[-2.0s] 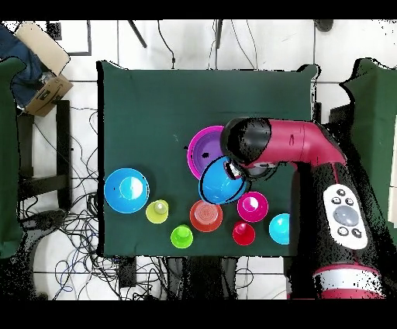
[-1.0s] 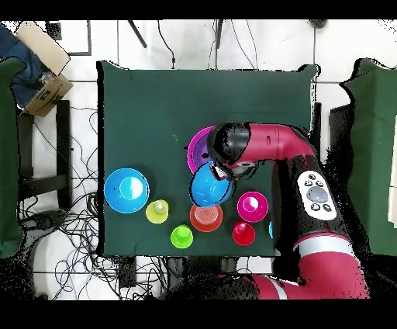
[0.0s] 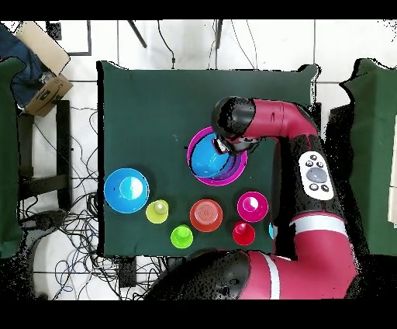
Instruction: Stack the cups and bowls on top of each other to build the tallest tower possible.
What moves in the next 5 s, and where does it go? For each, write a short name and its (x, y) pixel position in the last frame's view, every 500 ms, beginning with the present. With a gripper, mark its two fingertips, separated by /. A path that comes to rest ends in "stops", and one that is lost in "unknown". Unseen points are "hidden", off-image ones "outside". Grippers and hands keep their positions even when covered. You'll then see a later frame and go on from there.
blue plastic bowl: (211, 155) (212, 153) (212, 153) (219, 157) stops
gripper: (230, 147)/(230, 147) (230, 145)/(230, 145) (230, 145)/(230, 145) (224, 147)/(236, 142) (224, 147)/(236, 142) (224, 148)/(235, 143) (221, 149)/(233, 143) (221, 144)/(234, 139) (222, 141)/(236, 136) (196, 153)/(211, 148) (157, 170)/(172, 165)

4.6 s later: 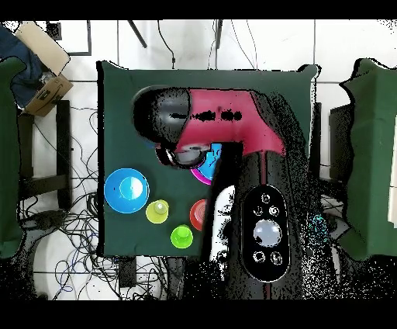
gripper: (184, 159)/(198, 154) (152, 172)/(167, 167) (149, 173)/(164, 169) (155, 167)/(169, 163) (157, 163)/(170, 160) (155, 166)/(169, 162) (152, 173)/(165, 168) (148, 177)/(161, 173) (146, 176)/(158, 171) (144, 177)/(156, 173) (130, 176)/(143, 173)

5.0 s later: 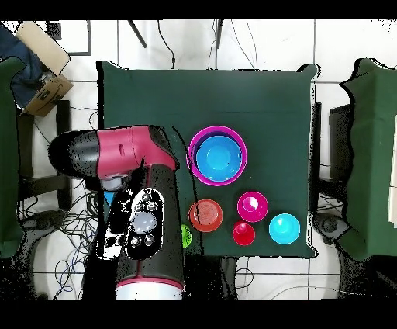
gripper: (129, 175)/(142, 173) (129, 171)/(143, 169) (150, 162)/(163, 162) (154, 166)/(167, 166) (142, 173)/(155, 172) (141, 172)/(154, 172) (149, 162)/(162, 162) (162, 139)/(176, 140) (147, 140)/(161, 140) (137, 142)/(151, 141) (141, 145)/(154, 144)

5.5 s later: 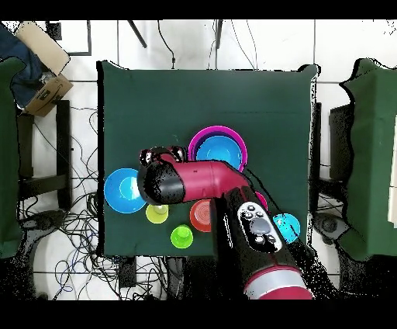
gripper: (158, 147)/(171, 145) (160, 152)/(173, 150) (141, 156)/(154, 153) (131, 159)/(144, 155) (134, 149)/(146, 145) (139, 147)/(151, 142) (141, 151)/(153, 146) (139, 159)/(151, 154) (145, 169)/(156, 165) (153, 175)/(163, 171) (154, 174)/(164, 170)

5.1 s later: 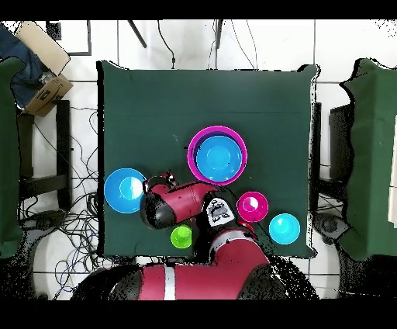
gripper: (154, 174)/(165, 170) (160, 168)/(172, 164) (155, 165)/(167, 161) (138, 171)/(149, 167) (136, 172)/(147, 167) (148, 170)/(159, 166) (150, 171)/(161, 167) (150, 172)/(161, 168) (153, 168)/(165, 165) (152, 166)/(163, 163) (136, 173)/(147, 168)

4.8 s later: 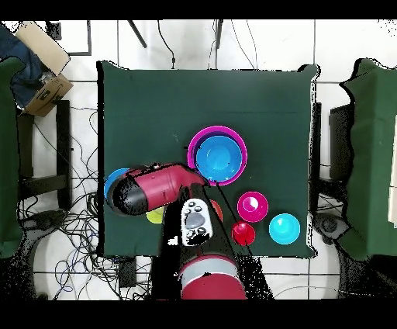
gripper: (143, 169)/(155, 165) (134, 175)/(145, 170) (148, 170)/(159, 166) (157, 175)/(167, 171) (155, 169)/(166, 166) (160, 166)/(172, 164) (148, 168)/(161, 164) (135, 173)/(146, 169) (139, 174)/(150, 170) (147, 179)/(158, 175) (148, 184)/(159, 180)

